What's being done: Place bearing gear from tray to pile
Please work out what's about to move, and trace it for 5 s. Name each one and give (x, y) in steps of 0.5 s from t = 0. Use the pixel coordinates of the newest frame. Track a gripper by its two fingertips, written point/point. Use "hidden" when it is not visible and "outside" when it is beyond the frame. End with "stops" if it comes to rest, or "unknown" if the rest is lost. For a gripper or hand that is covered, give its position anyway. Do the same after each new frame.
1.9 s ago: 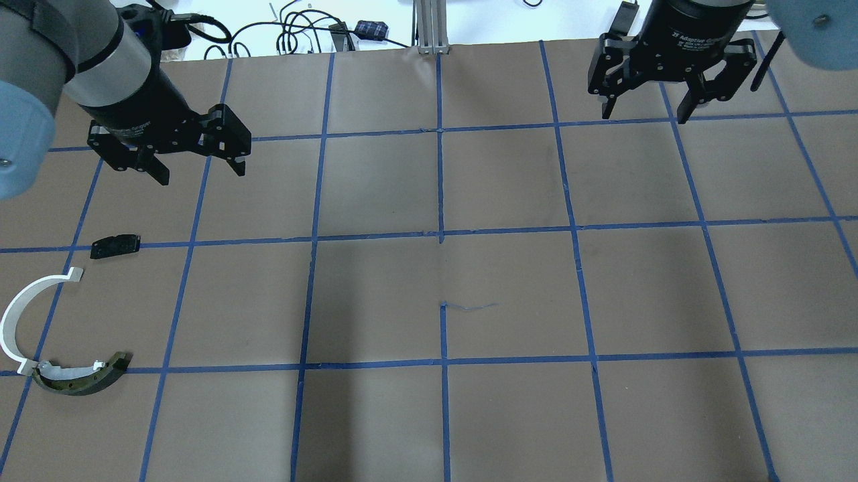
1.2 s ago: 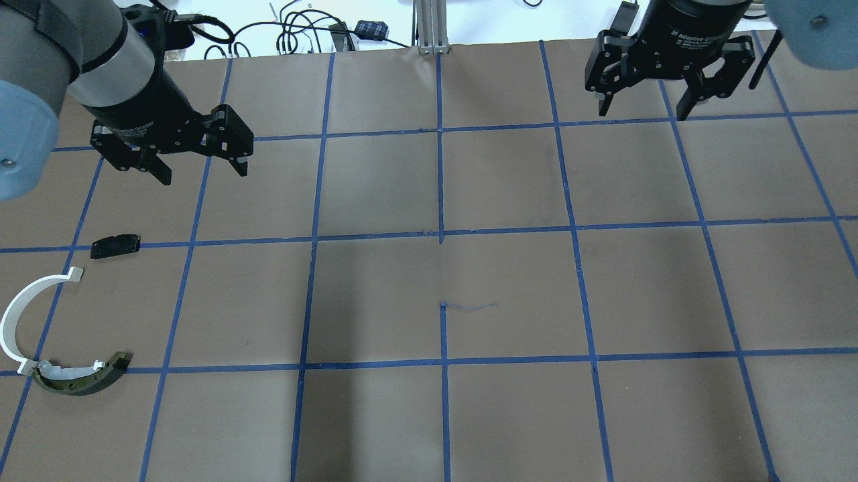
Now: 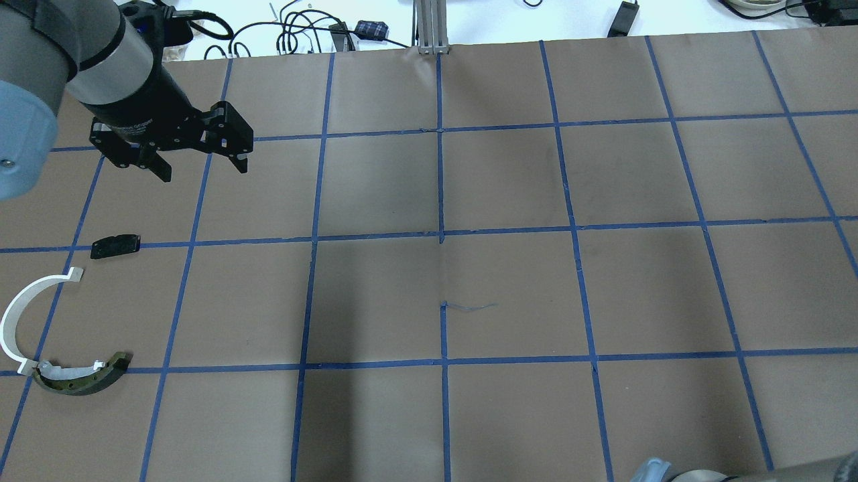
small black bearing gear: hidden hidden hidden hidden hidden hidden hidden (787, 186) (630, 195) hidden hidden
robot's right gripper: outside outside outside outside outside outside outside (822, 188)/(828, 183) (631, 197)/(640, 194) (470, 231)/(478, 228) (438, 251)/(446, 248)

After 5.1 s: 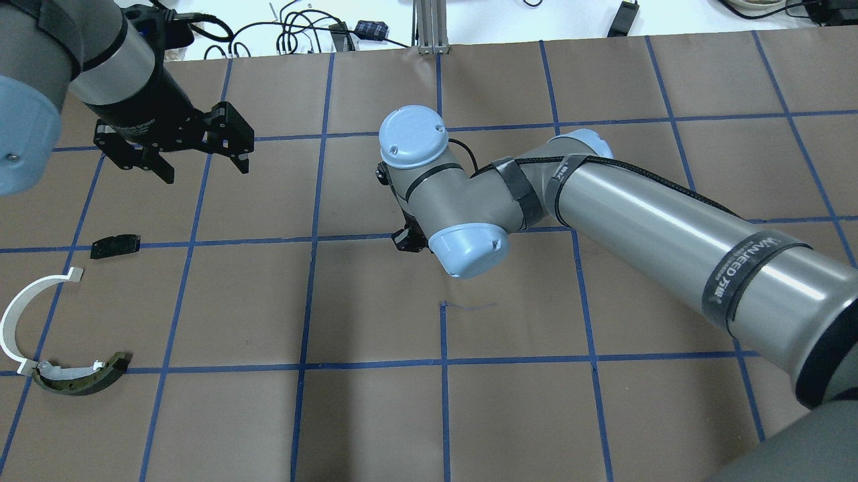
small black bearing gear: hidden (416, 256) (416, 256) (416, 256) (416, 256) (416, 256) (416, 256) (416, 256) (416, 256) (417, 258) (386, 242)
robot's left gripper: (178, 180)/(245, 170) (191, 185)/(256, 176) (278, 191)/(339, 189) (358, 211)/(413, 210) (390, 226)/(439, 228) (399, 253)/(445, 259) (397, 259)/(442, 266) (401, 261)/(439, 267) (404, 262)/(437, 267) (412, 265)/(428, 267) (386, 244)/(395, 245)
robot's right gripper: (439, 250)/(447, 246) (475, 220)/(503, 204) (631, 194)/(671, 166) (835, 192)/outside outside outside outside outside outside outside outside

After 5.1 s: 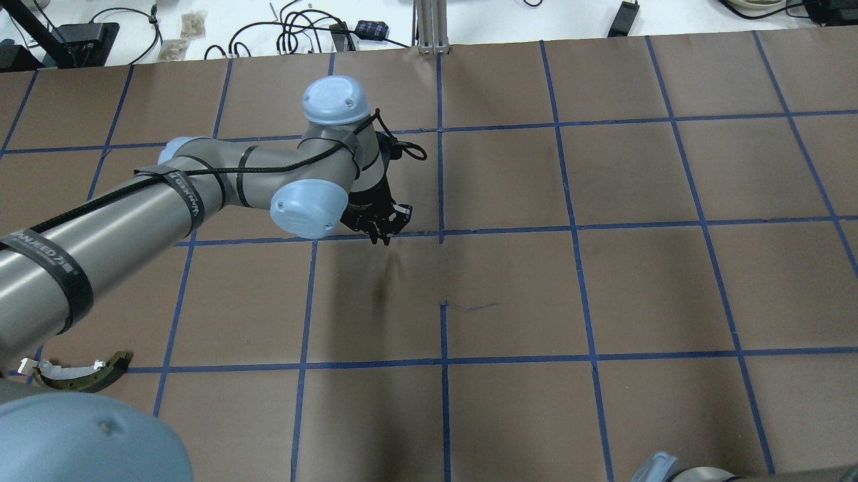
small black bearing gear: (381, 240) (325, 224) (235, 243) (142, 266) (65, 288) (67, 302) (77, 308) (86, 312) (86, 312) (86, 312) hidden
robot's left gripper: (378, 241)/(387, 242) (274, 218)/(283, 218) (175, 228)/(185, 228) (91, 270)/(100, 270) (68, 293)/(76, 292) (71, 305)/(79, 303) (78, 310)/(85, 308) (66, 308)/(93, 301) (128, 234)/(172, 230) (272, 189)/(316, 196) (369, 210)/(411, 227)
robot's right gripper: outside (773, 158)/(790, 153) (534, 183)/(551, 181) (417, 227)/(431, 225) (412, 226)/(437, 220) (488, 183)/(539, 170) (587, 155)/(648, 145) (599, 140)/(661, 138) (596, 127)/(663, 128) stops

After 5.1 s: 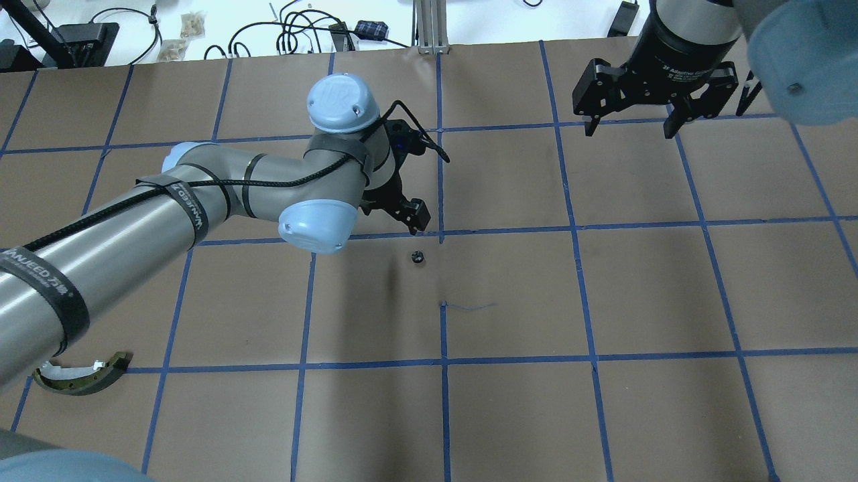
small black bearing gear: (417, 256) (417, 256) (417, 256) (417, 256) (418, 256) (412, 245) (296, 210) (141, 232) (78, 289) (84, 303) (89, 305)
robot's left gripper: (373, 213)/(415, 231) (390, 233)/(430, 252) (398, 246)/(437, 263) (403, 252)/(436, 267) (414, 253)/(427, 259) (405, 241)/(415, 246) (298, 200)/(309, 202) (136, 231)/(147, 231) (77, 292)/(87, 290) (90, 307)/(100, 304) (91, 306)/(101, 303)

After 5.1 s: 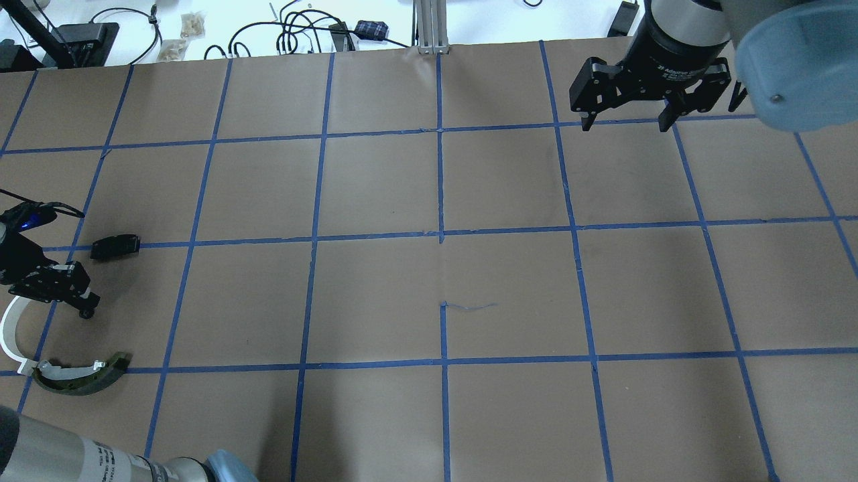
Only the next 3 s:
robot's left gripper: (91, 306)/(101, 303) (88, 307)/(106, 302) (66, 286)/(105, 276) (69, 206)/(119, 197) (93, 164)/(155, 158) (161, 165)/(229, 154) (186, 173)/(251, 168)

